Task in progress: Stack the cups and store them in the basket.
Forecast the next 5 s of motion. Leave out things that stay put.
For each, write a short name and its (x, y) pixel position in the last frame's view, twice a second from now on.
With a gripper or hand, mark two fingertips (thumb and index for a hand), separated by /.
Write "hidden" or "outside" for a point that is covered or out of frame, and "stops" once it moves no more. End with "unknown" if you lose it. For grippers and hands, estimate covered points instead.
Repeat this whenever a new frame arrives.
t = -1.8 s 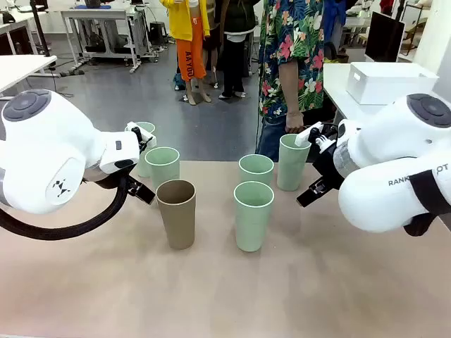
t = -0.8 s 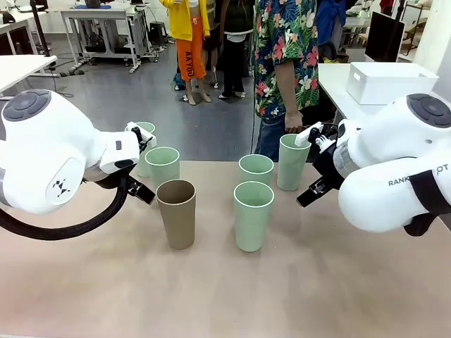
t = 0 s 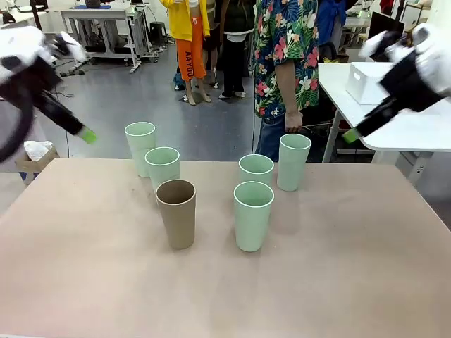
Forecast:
hand on the left: (301, 129)/(296, 130) (301, 129)/(296, 130) (301, 129)/(296, 130) (300, 129)/(295, 130) (300, 129)/(295, 130) (301, 128)/(296, 130) (290, 126)/(285, 128) (263, 128)/(258, 130) (233, 139)/(227, 140) (203, 150)/(197, 151) (192, 151)/(187, 151)
robot's left gripper: (95, 142)/(79, 126) (28, 124)/(31, 105) outside/(12, 112) outside/(11, 104) stops
robot's right gripper: (364, 125)/(344, 140) (428, 124)/(423, 145) outside outside outside stops

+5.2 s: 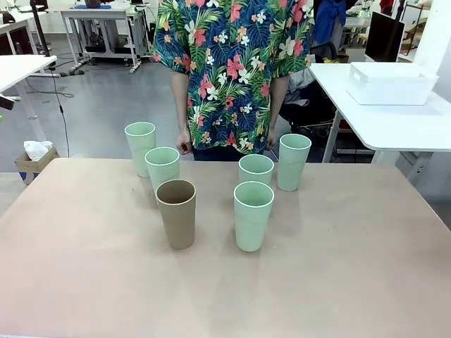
hand on the right: (268, 148)/(271, 148) (266, 146)/(269, 147) outside (260, 140)/(263, 140) (262, 146)/(266, 147) stops
robot's left gripper: outside/(11, 105) outside/(11, 105) outside/(11, 105) outside/(11, 105) outside/(12, 106) (40, 131)/(53, 121) (54, 141)/(68, 127) (87, 146)/(95, 134) (90, 148)/(97, 136) (90, 148)/(97, 136) (104, 151)/(112, 138)
robot's right gripper: outside outside outside outside outside (391, 123)/(394, 136) (359, 146)/(367, 159) (336, 150)/(343, 161) (335, 151)/(341, 161) (334, 151)/(340, 162) (319, 155)/(323, 166)

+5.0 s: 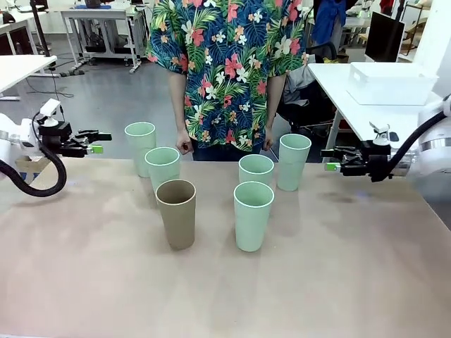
robot's left gripper: (104, 151)/(112, 138) (116, 155)/(123, 141) (121, 154)/(128, 139) (128, 155)/(134, 141) (132, 157)/(138, 143) (137, 157)/(142, 143) (143, 158)/(147, 143) (147, 158)/(152, 144) (153, 159)/(158, 144) stops
robot's right gripper: (319, 155)/(323, 166) (306, 154)/(309, 165) (304, 156)/(307, 167) (303, 159)/(306, 169) (301, 159)/(304, 170) (300, 156)/(303, 167) (293, 158)/(296, 168) (290, 159)/(292, 169) (288, 160)/(290, 170) (285, 158)/(288, 167) (281, 161)/(285, 170)

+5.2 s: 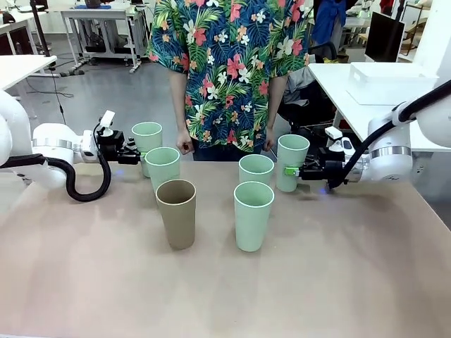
light green cup: (149, 149) (148, 149) (147, 148) (147, 148) (147, 148) (140, 138) (123, 114) (99, 99) (96, 134) (95, 153) (95, 154)
light green cup: (290, 163) (290, 162) (290, 162) (290, 162) (290, 162) (295, 150) (309, 122) (340, 121) (348, 149) (351, 162) (352, 163)
robot's left gripper: (155, 157)/(160, 144) (154, 157)/(159, 144) (156, 155)/(159, 146) (154, 156)/(157, 144) (154, 156)/(157, 144) (149, 147)/(152, 135) (129, 120)/(133, 107) (107, 110)/(114, 95) (102, 148)/(111, 129) (103, 170)/(113, 149) (103, 169)/(112, 148)
robot's right gripper: (280, 161)/(284, 170) (281, 162)/(284, 171) (278, 163)/(280, 168) (279, 161)/(282, 169) (280, 161)/(282, 170) (282, 152)/(285, 161) (300, 120)/(302, 130) (325, 122)/(327, 135) (330, 154)/(333, 171) (335, 160)/(338, 177) (335, 161)/(338, 178)

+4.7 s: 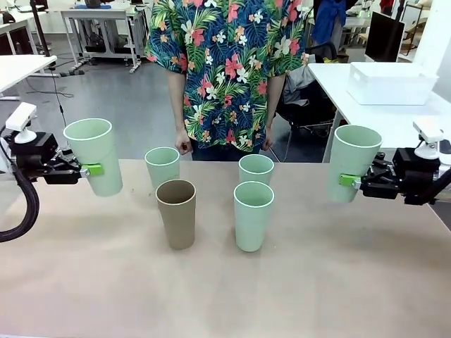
light green cup: (164, 177) (164, 177) (164, 177) (164, 177) (164, 177) (164, 177) (164, 177) (164, 177) (165, 176) (163, 151) (134, 61)
light green cup: (254, 185) (254, 185) (254, 185) (254, 185) (254, 185) (254, 185) (254, 185) (254, 185) (255, 184) (272, 154) (347, 54)
hand on the left: (191, 149)/(185, 151) (191, 150)/(185, 151) (191, 150)/(185, 151) (191, 150)/(185, 151) (191, 151)/(185, 151) (191, 150)/(185, 151) (192, 147)/(185, 149) (186, 134)/(170, 147) (184, 148)/(139, 161) (179, 129)/(140, 126) (154, 40)/(105, 7)
hand on the right: (264, 148)/(268, 149) (264, 148)/(268, 149) (264, 148)/(268, 149) (264, 149)/(268, 149) (264, 149)/(268, 149) (264, 149)/(268, 149) (265, 149)/(269, 150) (269, 143)/(281, 150) (242, 147)/(283, 163) (260, 128)/(300, 129) (330, 27)/(390, 7)

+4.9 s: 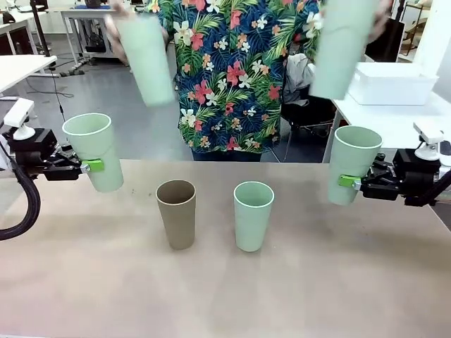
light green cup: (148, 61) (80, 65) (84, 114) (85, 123) (86, 131) stops
light green cup: (342, 45) (367, 90) (359, 135) (359, 141) (358, 145) stops
brown cup: (178, 213) (178, 213) (178, 213) (178, 213) (178, 213) (178, 213) (182, 205) (153, 125) (79, 23) (64, 60) (75, 98)
light green cup: (252, 215) (252, 215) (252, 215) (252, 215) (252, 215) (254, 213) (259, 192) (304, 115) (371, 55) (371, 94) (366, 121)
hand on the left: (166, 38)/(116, 8) (106, 46)/(62, 2) (107, 96)/(56, 49) (136, 97)/(78, 55) (168, 115)/(107, 88) (191, 173)/(146, 180) (195, 177)/(156, 181) (203, 169)/(164, 173) outside (92, 48)/(25, 16) (114, 75)/(56, 49)
hand on the right: (326, 21)/(384, 4) (348, 51)/(412, 20) (340, 106)/(404, 79) (315, 98)/(371, 70) (281, 109)/(328, 91) (243, 168)/(278, 178) (251, 159)/(282, 169) (288, 89)/(335, 90) (345, 30)/(413, 12) (349, 60)/(416, 40) (339, 90)/(390, 70)

